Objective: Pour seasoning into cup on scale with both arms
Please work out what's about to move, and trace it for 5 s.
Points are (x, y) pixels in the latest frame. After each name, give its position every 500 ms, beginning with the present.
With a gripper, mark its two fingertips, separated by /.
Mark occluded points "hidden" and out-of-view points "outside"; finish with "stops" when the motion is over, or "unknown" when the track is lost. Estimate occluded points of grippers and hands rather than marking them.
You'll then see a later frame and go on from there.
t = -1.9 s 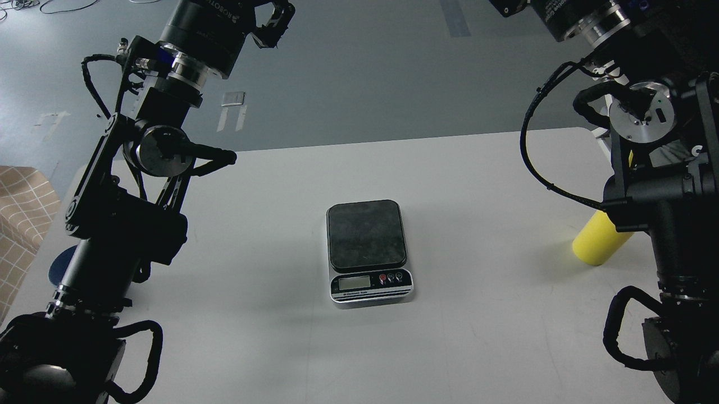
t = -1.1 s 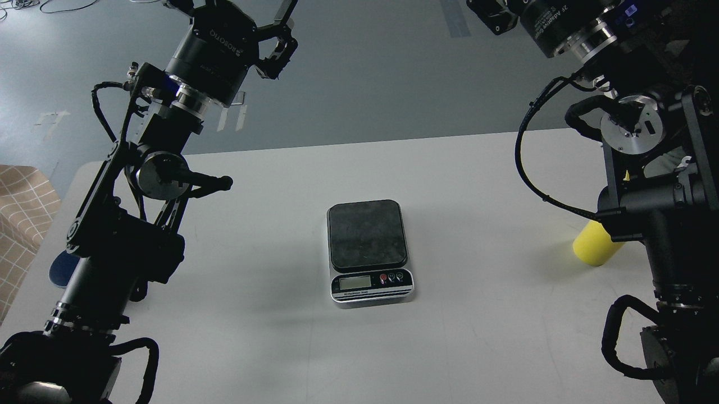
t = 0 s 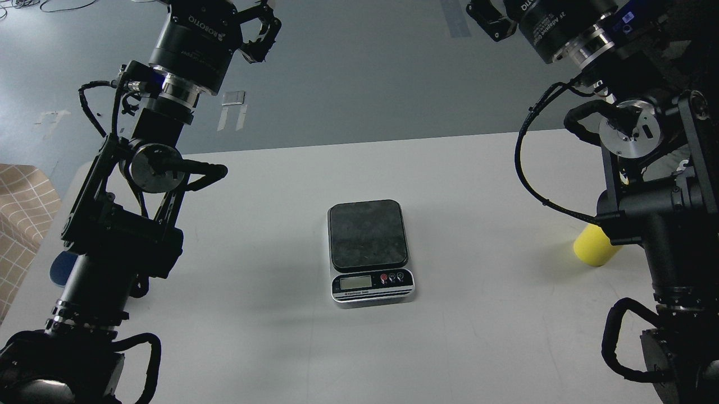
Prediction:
robot's left gripper: outside outside outside outside outside outside outside outside outside outside (199, 50)/(176, 55)

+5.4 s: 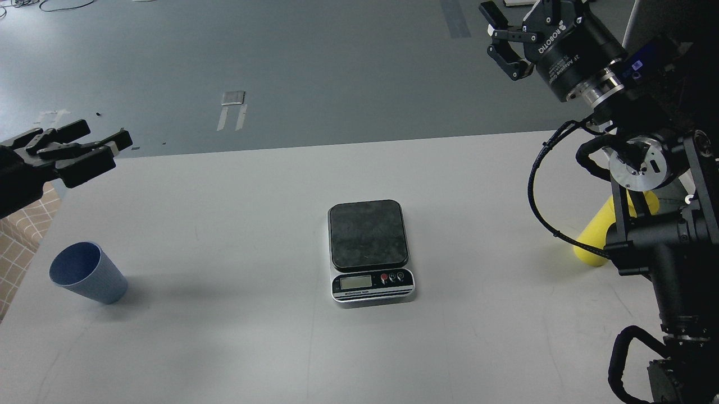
blue ribbed cup: (89, 274) (89, 274) (89, 274) (89, 274) (89, 274) (90, 273) (93, 274) (94, 275) (141, 219) (266, 176) (321, 203)
robot's left gripper: (121, 137)/(81, 126) outside (23, 235)/outside (61, 249)/(14, 245) (68, 254)/(29, 251) (77, 261)/(56, 259) (72, 264)/(61, 263) (66, 265)/(66, 265) (90, 219)/(90, 219) (283, 164)/(283, 164) (357, 178)/(357, 178)
robot's right gripper: outside outside/(495, 7) outside/(490, 6) outside/(490, 12) outside/(488, 14) outside/(488, 16) outside/(488, 21) outside/(487, 24) outside/(486, 28) outside/(487, 35) outside/(489, 34)

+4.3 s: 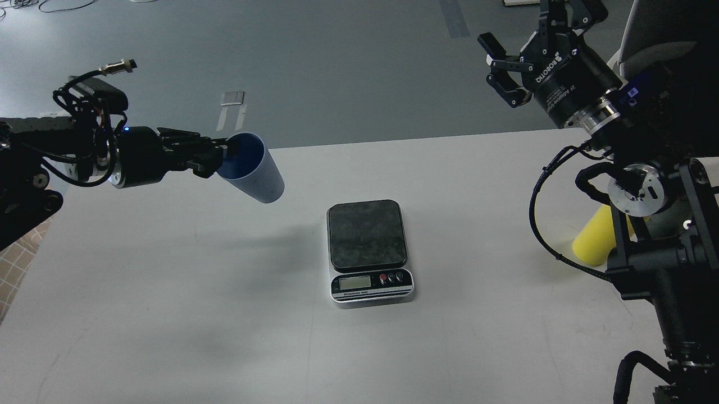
blue ribbed cup: (249, 167) (304, 194) (355, 219) (362, 209) stops
robot's left gripper: (228, 147)/(228, 147) (346, 174)/(346, 174) (350, 197)/(350, 197) (357, 186)/(357, 186) (355, 191)/(355, 191) (367, 193)/(342, 167) (363, 129)/(331, 116) outside outside outside outside/(235, 23)
robot's right gripper: outside/(486, 31) outside/(489, 34) outside/(489, 34) outside/(489, 35) outside/(490, 37) outside/(490, 37) outside/(491, 35) outside/(495, 43) outside/(533, 2) outside/(620, 65) (692, 145)/(609, 164)

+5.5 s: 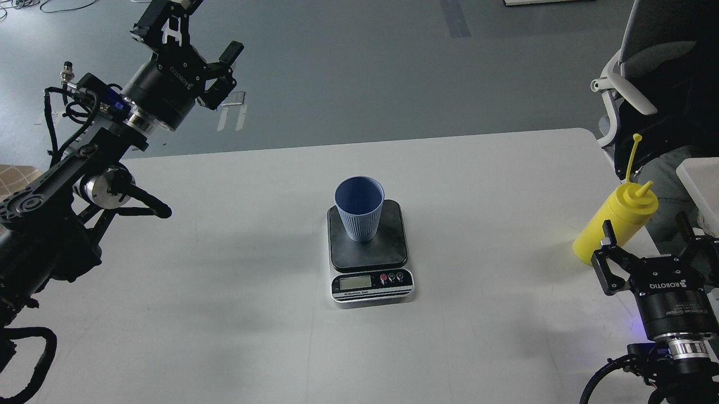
yellow squeeze bottle: (615, 223) (615, 223) (615, 223) (615, 223) (616, 222) (615, 221) (615, 193) (594, 64) (434, 47) (383, 93) (396, 91)
robot's left gripper: outside/(236, 41) outside/(234, 43) outside/(234, 46) outside/(229, 48) (192, 7)/(225, 57) (189, 10)/(221, 59) (186, 12)/(217, 61) outside/(193, 36) outside/(174, 18) outside/(155, 7) outside/(148, 3)
robot's right gripper: (685, 214)/(614, 221) (663, 241)/(600, 246) (665, 224)/(602, 229) (656, 218)/(596, 222) (649, 204)/(590, 209) (616, 199)/(611, 200) (609, 193)/(609, 193) (572, 19)/(572, 19) (396, 61)/(396, 61) (360, 107)/(360, 107) (378, 102)/(378, 102)

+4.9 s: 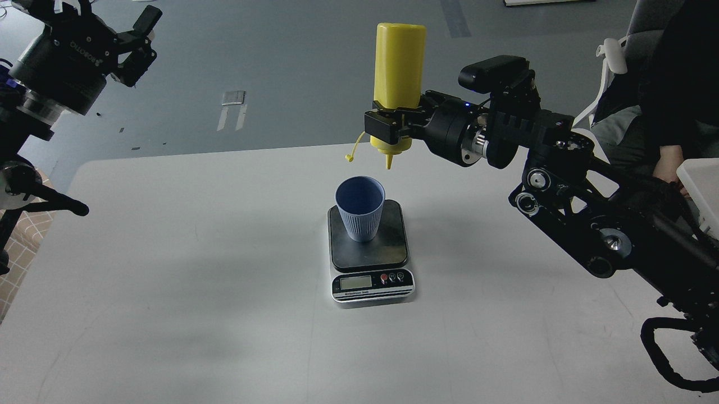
yellow squeeze bottle: (398, 90) (380, 99) (379, 116) (434, 68) (494, 22) (573, 83) (584, 194) (588, 215) (592, 236) stops
robot's left gripper: outside/(151, 5) outside outside outside outside/(140, 2) outside outside/(145, 23) outside/(142, 27) stops
robot's right gripper: (375, 103)/(375, 103) (362, 110)/(362, 110) (357, 133)/(357, 133) (361, 108)/(361, 108) outside (561, 90)/(561, 90) (574, 170)/(574, 170) (586, 185)/(586, 185) (606, 216)/(564, 227) (626, 243)/(573, 254) (693, 250)/(627, 261)

